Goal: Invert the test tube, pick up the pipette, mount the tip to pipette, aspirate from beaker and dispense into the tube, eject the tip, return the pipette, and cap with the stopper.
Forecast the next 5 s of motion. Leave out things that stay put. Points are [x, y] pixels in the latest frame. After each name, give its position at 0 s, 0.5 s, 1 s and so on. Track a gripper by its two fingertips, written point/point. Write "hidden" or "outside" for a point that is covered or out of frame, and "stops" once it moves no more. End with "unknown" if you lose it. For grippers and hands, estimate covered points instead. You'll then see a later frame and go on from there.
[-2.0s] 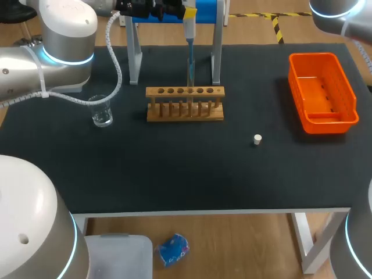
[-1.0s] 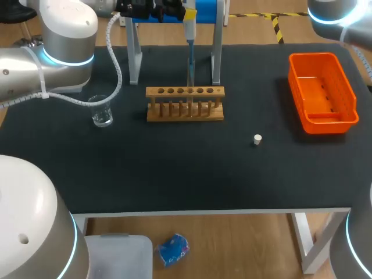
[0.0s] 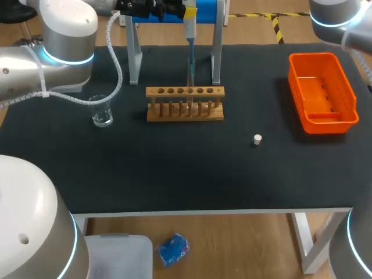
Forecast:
robot's right gripper: outside outside outside outside outside outside outside outside [224, 27]/[225, 6] [224, 63]/[225, 39] [221, 77]/[221, 55]

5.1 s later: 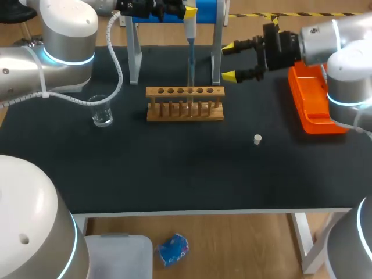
white and blue pipette: [191, 22] [191, 23] [191, 22] [193, 19] [193, 16] [193, 12] [193, 7] [192, 3] [189, 2] [181, 6] [164, 33]
robot's left gripper: [194, 5]/[196, 10] [194, 5]/[196, 10] [195, 6]/[197, 10] [197, 1]/[199, 6] outside/[201, 3] outside outside outside outside outside [170, 14]/[172, 21]

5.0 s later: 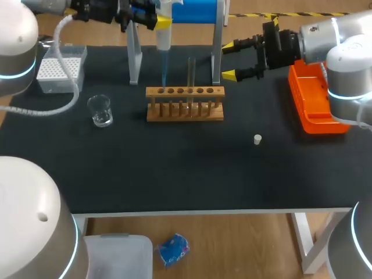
white and blue pipette: [164, 33] [164, 39] [174, 54] [191, 67] [194, 70] stops
robot's left gripper: [170, 14]/[172, 21] [170, 22]/[171, 29] [177, 33]/[177, 40] [201, 54]/[200, 62] [203, 56]/[202, 63] [203, 56]/[203, 63] [203, 56]/[203, 63] [203, 56]/[203, 63] [203, 56]/[203, 63] [202, 54]/[203, 60] [202, 53]/[203, 59]
robot's right gripper: [220, 75]/[220, 53] [220, 75]/[220, 53] [220, 75]/[220, 53] [220, 75]/[220, 53] [220, 75]/[220, 53] [220, 75]/[220, 53] [227, 77]/[223, 55] [224, 91]/[217, 67] [203, 92]/[200, 68] [198, 90]/[195, 66] [200, 88]/[196, 65]

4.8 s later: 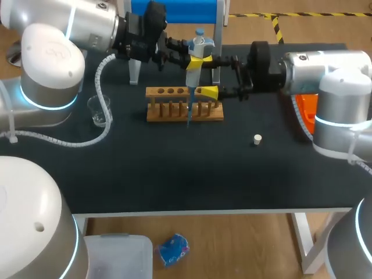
white and blue pipette: [194, 71] [194, 71] [195, 71] [195, 71] [195, 71] [195, 71] [196, 71] [212, 63] [236, 56] [248, 54] [252, 49]
robot's left gripper: [202, 55]/[203, 61] [203, 56]/[204, 62] [203, 55]/[204, 62] [203, 55]/[204, 62] [203, 55]/[204, 62] [202, 54]/[204, 61] [202, 51]/[205, 66] [201, 46]/[206, 70] stops
robot's right gripper: [199, 89]/[195, 66] [201, 87]/[196, 63] [197, 82]/[190, 59] [190, 83]/[184, 61] [187, 82]/[183, 63] [185, 77]/[183, 70] [186, 76]/[184, 70] [198, 69]/[197, 63] [225, 63]/[223, 57] [239, 60]/[237, 54] [241, 58]/[239, 51]

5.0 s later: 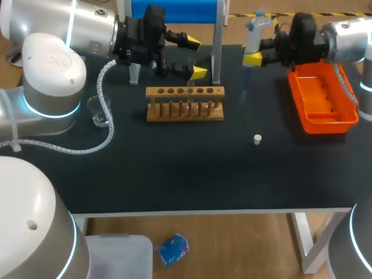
white and blue pipette: [252, 49] [302, 39] [336, 40] [348, 43] [347, 48] stops
robot's left gripper: [201, 46]/[206, 70] [201, 46]/[206, 70] [201, 46]/[206, 70] [201, 46]/[206, 70] [201, 46]/[206, 70] [201, 46]/[206, 70] [200, 46]/[206, 70] [216, 28]/[227, 52] [250, 18]/[264, 40] [259, 20]/[272, 42] [261, 20]/[275, 42]
robot's right gripper: [241, 58]/[239, 51] [290, 44]/[288, 38] [333, 41]/[331, 34] [343, 47]/[340, 40] [341, 51]/[338, 45] [341, 55]/[337, 48] stops

